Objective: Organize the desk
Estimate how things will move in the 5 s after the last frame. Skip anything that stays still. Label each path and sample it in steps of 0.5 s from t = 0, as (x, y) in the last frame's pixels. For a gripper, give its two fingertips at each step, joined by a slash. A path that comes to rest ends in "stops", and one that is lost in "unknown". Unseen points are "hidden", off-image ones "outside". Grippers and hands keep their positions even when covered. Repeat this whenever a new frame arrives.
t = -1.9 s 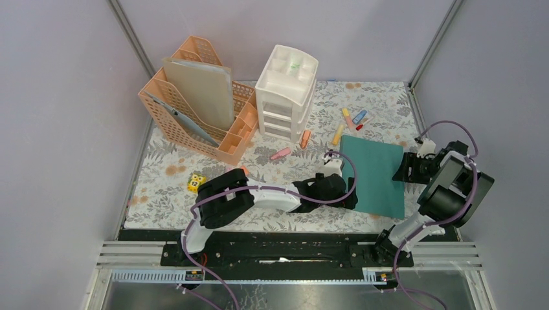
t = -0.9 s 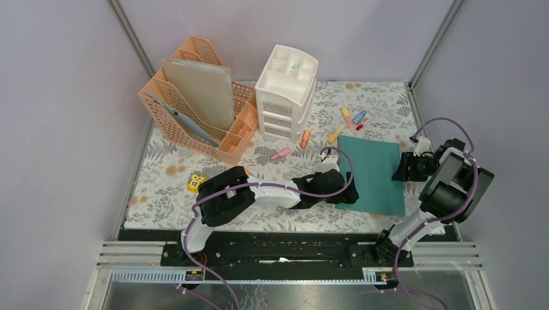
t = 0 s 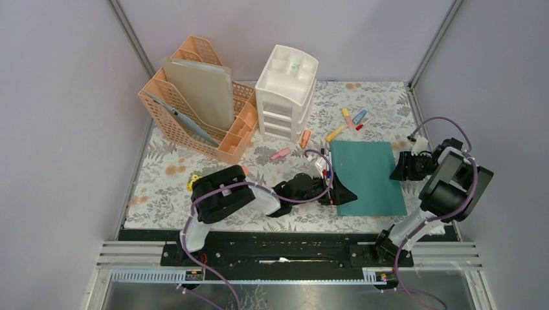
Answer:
teal folder: (367, 178) (367, 178) (367, 178) (364, 177) (365, 178) (365, 177) (369, 173) (367, 172) (361, 174) (353, 171) (341, 166)
robot's left gripper: (343, 196)/(357, 196) (333, 191)/(353, 189) (333, 188)/(354, 186) (334, 189)/(351, 187) (338, 193)/(352, 190) (342, 189)/(352, 185) (351, 182)/(355, 178) (357, 178)/(361, 174) (344, 184)/(352, 180) (347, 177)/(350, 176) (331, 178)/(333, 179)
robot's right gripper: (390, 178)/(398, 178) (390, 178)/(398, 178) (389, 178)/(397, 178) (385, 177)/(393, 176) (386, 177)/(393, 176) (386, 176)/(393, 175) (386, 176)/(394, 175) (385, 176)/(392, 175) (380, 179)/(387, 178) (379, 181)/(389, 180) (386, 174)/(403, 164)

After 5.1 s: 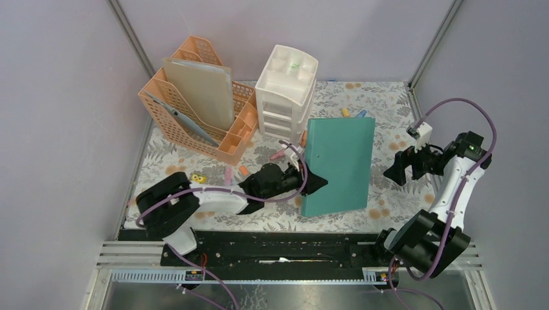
teal folder: (338, 165) (310, 165) (292, 155) (284, 143) (285, 136) (287, 135) (289, 124) (284, 82) (269, 39) (250, 20) (233, 24)
robot's left gripper: (326, 179)/(328, 180) (297, 183)/(298, 186) (272, 175)/(273, 178) (272, 166)/(273, 168) (270, 158)/(270, 160) (270, 155)/(270, 158) (263, 142)/(267, 156) (208, 140)/(231, 150) (183, 150)/(209, 149) (170, 152)/(196, 148) (164, 153)/(190, 146)
robot's right gripper: (384, 173)/(401, 161) (360, 179)/(369, 161) (343, 171)/(346, 150) (324, 155)/(328, 135) (314, 151)/(315, 133) (311, 137)/(311, 128) (308, 131)/(308, 131) (304, 77)/(304, 77) (278, 34)/(278, 34) (259, 16)/(259, 16) (244, 27)/(244, 27)

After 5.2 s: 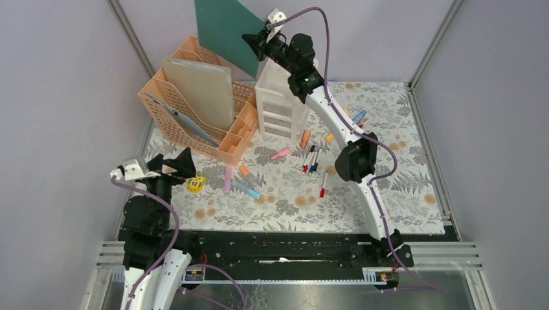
teal folder: (228, 30) (220, 48) (217, 59) (216, 57) (216, 56) (216, 54) (216, 52) (214, 59) (213, 71) stops
robot's left gripper: (162, 153)/(188, 146) (142, 161)/(166, 148) stops
robot's right gripper: (242, 35)/(242, 35) (233, 52)/(233, 52) (227, 66)/(227, 66) (227, 69)/(227, 69) (229, 57)/(229, 57) (229, 57)/(229, 57) (231, 54)/(231, 54) (229, 63)/(229, 63) (227, 74)/(227, 74) stops

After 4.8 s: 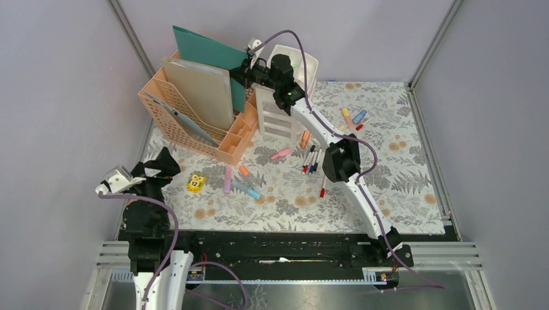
teal folder: (212, 69) (211, 68) (213, 54) (209, 58) (208, 69) (204, 83) stops
robot's left gripper: (141, 161)/(164, 146) (140, 161)/(163, 146) (140, 161)/(163, 146) (139, 160)/(163, 145) (139, 160)/(162, 145) (139, 160)/(162, 146) (140, 159)/(164, 145) (166, 142)/(189, 134) (182, 96)/(198, 80) (190, 69)/(206, 46) (197, 67)/(213, 46)
robot's right gripper: (226, 73)/(226, 73) (225, 73)/(225, 73) (225, 57)/(225, 57) (222, 61)/(222, 61) (221, 69)/(221, 69) (213, 79)/(216, 75) (212, 91)/(220, 75) (243, 78)/(252, 55) (313, 124)/(323, 102) (320, 151)/(330, 135) (320, 153)/(330, 137)

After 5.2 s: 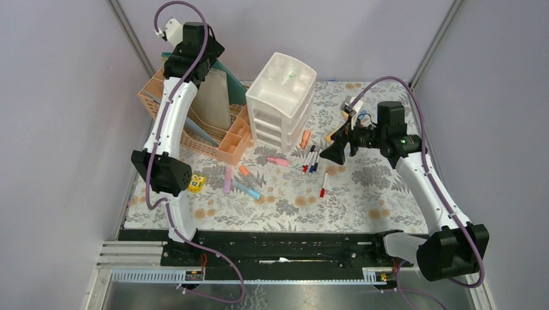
teal folder: (206, 83) (207, 81) (208, 80) (207, 77) (205, 74) (205, 74) (205, 74) (206, 70) (207, 65) (205, 69) (205, 73)
robot's left gripper: (199, 66)/(213, 48) (203, 62)/(208, 56) (206, 59)/(206, 59) (200, 55)/(200, 55) (193, 60)/(193, 60) (197, 56)/(197, 56) (196, 59)/(200, 55) (199, 56)/(199, 56) (209, 52)/(209, 52) (206, 58)/(206, 58) (206, 60)/(207, 59)

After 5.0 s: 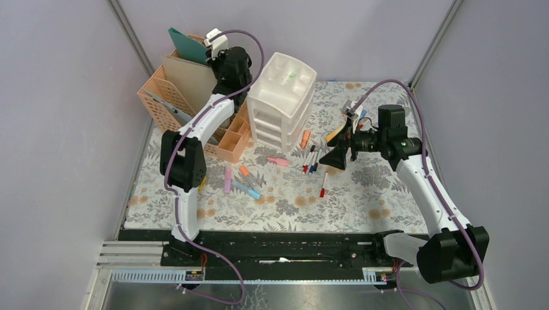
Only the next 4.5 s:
teal folder: (205, 73) (204, 77) (203, 84) stops
white drawer unit: (280, 100) (280, 100) (280, 100) (280, 100) (280, 100) (280, 100) (280, 100) (282, 100) (291, 98) (301, 97)
robot's left gripper: (206, 60)/(207, 59) (204, 62)/(210, 57) (188, 58)/(208, 46) (191, 56)/(211, 48) (231, 126)/(246, 126) (258, 123)/(280, 114) (258, 111)/(278, 98) (259, 104)/(271, 97) (268, 95)/(273, 92) (270, 87)/(283, 82)
robot's right gripper: (320, 160)/(327, 144) (319, 161)/(326, 145) (319, 161)/(326, 145) (323, 162)/(331, 143) (331, 170)/(341, 151) (337, 167)/(350, 150) stops

